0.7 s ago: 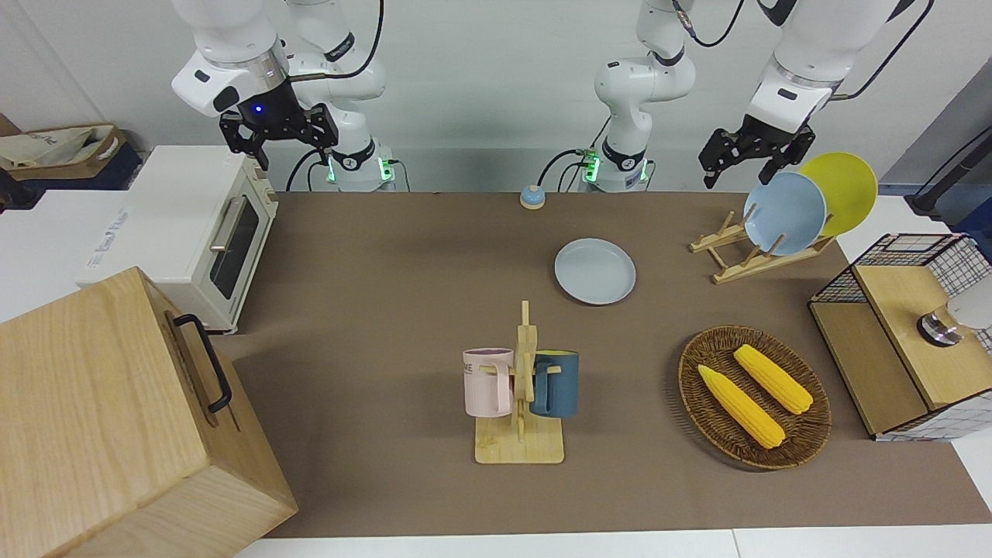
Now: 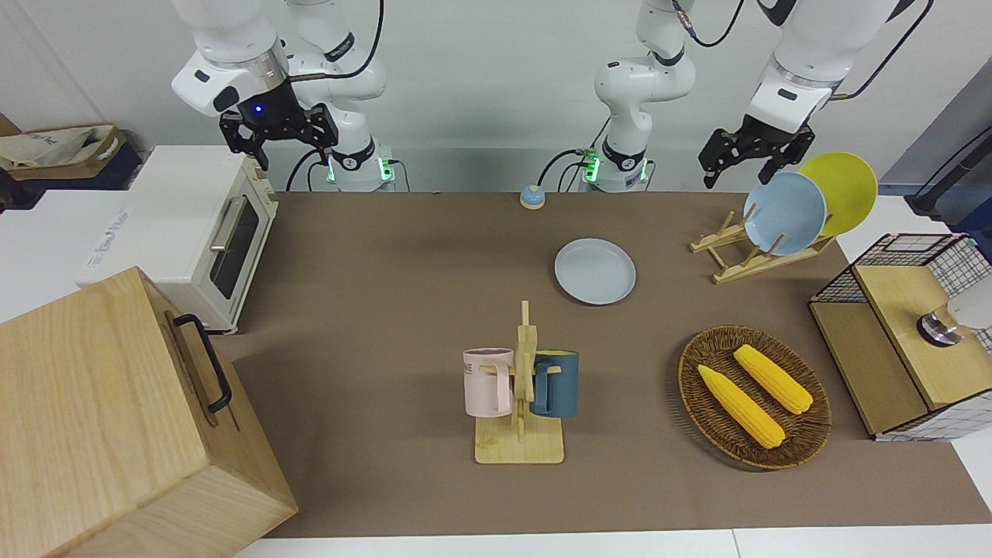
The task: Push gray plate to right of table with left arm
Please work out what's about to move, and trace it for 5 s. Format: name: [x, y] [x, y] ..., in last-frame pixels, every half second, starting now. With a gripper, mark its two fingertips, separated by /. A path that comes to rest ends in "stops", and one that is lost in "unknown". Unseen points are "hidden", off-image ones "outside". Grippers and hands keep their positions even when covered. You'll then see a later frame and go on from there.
gray plate: [595, 271] [595, 271] [595, 271] [595, 271] [595, 271] [595, 271] [594, 272] [586, 275] [564, 276] [542, 277] [516, 278]
right gripper: [708, 188]/[763, 183] [693, 197]/[745, 192] [677, 207]/[726, 201] [656, 226]/[701, 219] [632, 250]/[672, 244] [612, 270]/[648, 263] [614, 271]/[642, 265] [619, 271]/[623, 269] [596, 268]/[600, 266] [573, 265]/[578, 264] [547, 265]/[552, 263]

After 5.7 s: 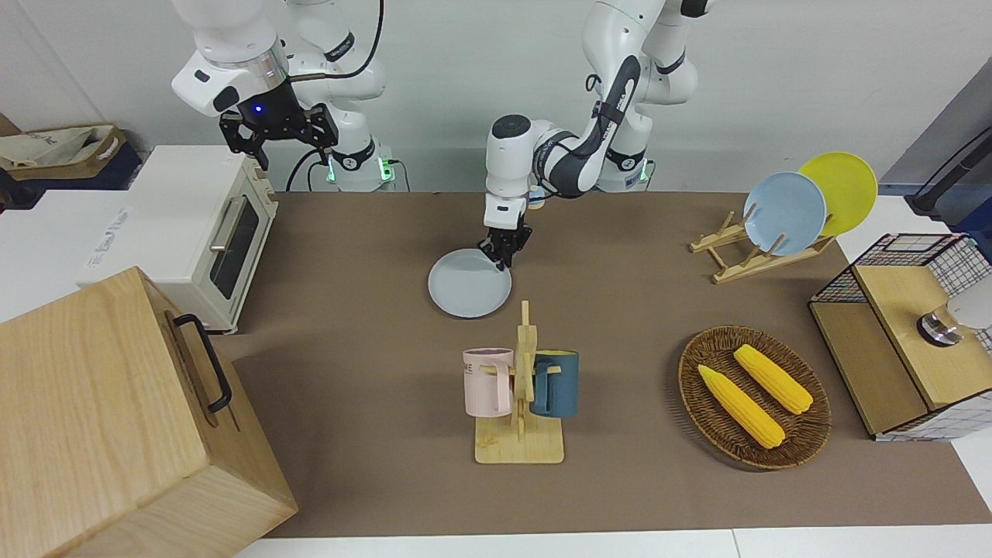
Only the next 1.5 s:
right gripper: [501, 270]/[507, 267] [495, 273]/[532, 259] [546, 263]/[591, 253] [609, 240]/[658, 232]

